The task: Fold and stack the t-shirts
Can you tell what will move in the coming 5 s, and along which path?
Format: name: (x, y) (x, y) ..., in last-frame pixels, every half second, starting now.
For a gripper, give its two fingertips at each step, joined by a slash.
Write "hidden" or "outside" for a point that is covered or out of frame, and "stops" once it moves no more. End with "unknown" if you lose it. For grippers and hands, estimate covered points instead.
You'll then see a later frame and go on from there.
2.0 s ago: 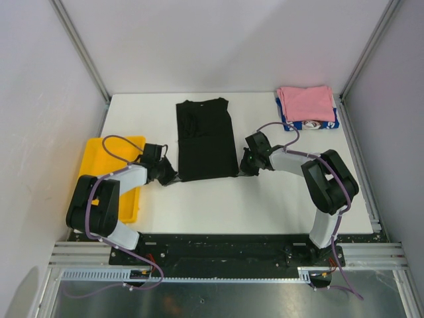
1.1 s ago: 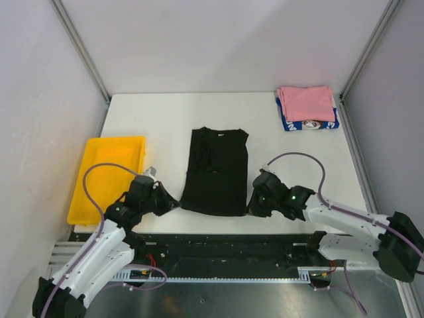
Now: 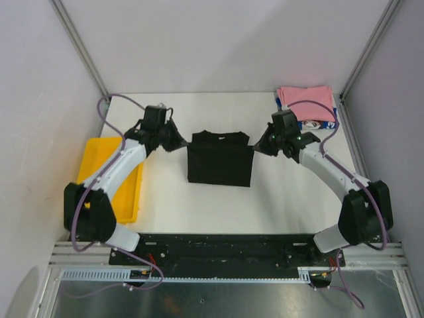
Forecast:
black t-shirt: (220, 159) (222, 150) (221, 141) (221, 138) (221, 138) (220, 138) (215, 142) stops
robot's left gripper: (187, 144)/(187, 144) (192, 125)/(192, 125) (195, 121)/(195, 121) (193, 118)/(194, 117) (187, 115)/(187, 115) (200, 151)/(200, 151) (194, 154)/(194, 154) (200, 148)/(202, 146) (214, 149)/(217, 148) (213, 152)/(215, 151) (212, 153)/(215, 152)
robot's right gripper: (255, 148)/(255, 148) (254, 128)/(254, 128) (249, 123)/(249, 123) (249, 117)/(251, 119) (244, 113)/(246, 113) (235, 121)/(236, 121) (239, 119)/(241, 119) (271, 114)/(275, 116) (287, 124)/(291, 125) (287, 129)/(290, 130) (289, 128)/(289, 128)

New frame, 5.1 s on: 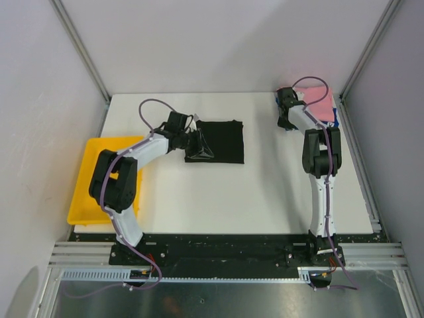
pink folded t-shirt: (307, 104) (294, 118) (280, 132) stops
blue printed t-shirt: (308, 113) (295, 127) (280, 142) stops
robot's left gripper: (210, 157)/(213, 156) (198, 167)/(201, 166) (188, 178)/(191, 176) (183, 172)/(187, 170) (183, 167)/(186, 165) stops
robot's right gripper: (287, 129)/(287, 129) (276, 148)/(276, 148) (254, 158)/(254, 158) (243, 141)/(251, 143) (242, 124)/(250, 127) (240, 127)/(247, 131) (237, 124)/(244, 128) (235, 123)/(242, 126) (233, 121)/(241, 124) (233, 125)/(236, 126) (235, 127)/(235, 127)

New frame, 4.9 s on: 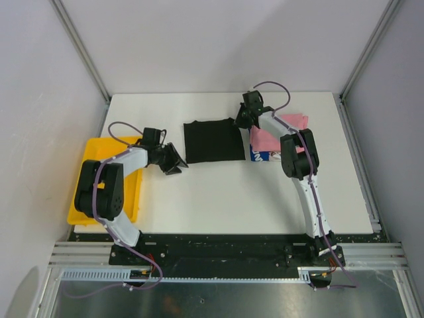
black t-shirt: (214, 140) (213, 142) (213, 142) (214, 142) (214, 142) (214, 142) (215, 141) (222, 136) (237, 125) (260, 117) (281, 116)
robot's left gripper: (182, 171)/(187, 166) (183, 165)/(189, 160) (182, 162)/(187, 157) (184, 163)/(188, 160) (186, 155)/(186, 155) (187, 146)/(187, 146) (188, 145)/(188, 145) (193, 135)/(193, 135) (207, 123)/(207, 123) (233, 115)/(233, 115) (254, 113)/(254, 113)
robot's right gripper: (235, 126)/(235, 126) (235, 128)/(236, 128) (235, 128)/(236, 128) (235, 128)/(236, 128) (237, 129)/(237, 129) (230, 122)/(231, 122) (227, 125)/(228, 125) (230, 118)/(230, 118) (245, 106)/(246, 106) (275, 97)/(275, 97) (297, 96)/(298, 96)

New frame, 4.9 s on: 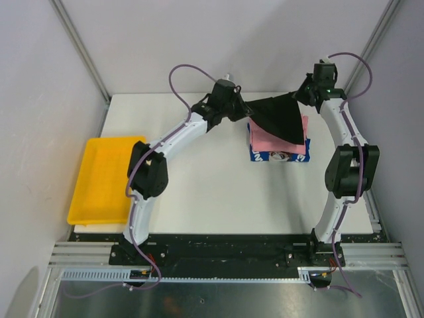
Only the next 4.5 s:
black t-shirt: (280, 117) (283, 115) (278, 127) (277, 128) (277, 128) (277, 128) (283, 119) (294, 107) stops
pink folded t-shirt: (279, 133) (279, 133) (279, 133) (279, 133) (279, 133) (279, 133) (285, 124) (296, 111) stops
blue printed t-shirt: (280, 142) (280, 142) (280, 142) (280, 142) (280, 142) (280, 142) (286, 132) (297, 119) stops
robot's left gripper: (252, 112)/(252, 112) (256, 114)/(256, 114) (254, 135)/(254, 135) (241, 155)/(249, 152) (217, 146)/(225, 142) (203, 150)/(210, 146) (195, 153)/(202, 149) (192, 156)/(199, 152) (188, 156)/(198, 151) (177, 165)/(195, 162)
robot's right gripper: (294, 97)/(294, 97) (302, 95)/(303, 95) (302, 101)/(307, 105) (296, 104)/(306, 110) (263, 153)/(273, 159) (255, 155)/(262, 161) (263, 142)/(268, 149) (279, 128)/(284, 135) (275, 130)/(282, 138) (249, 149)/(263, 157)

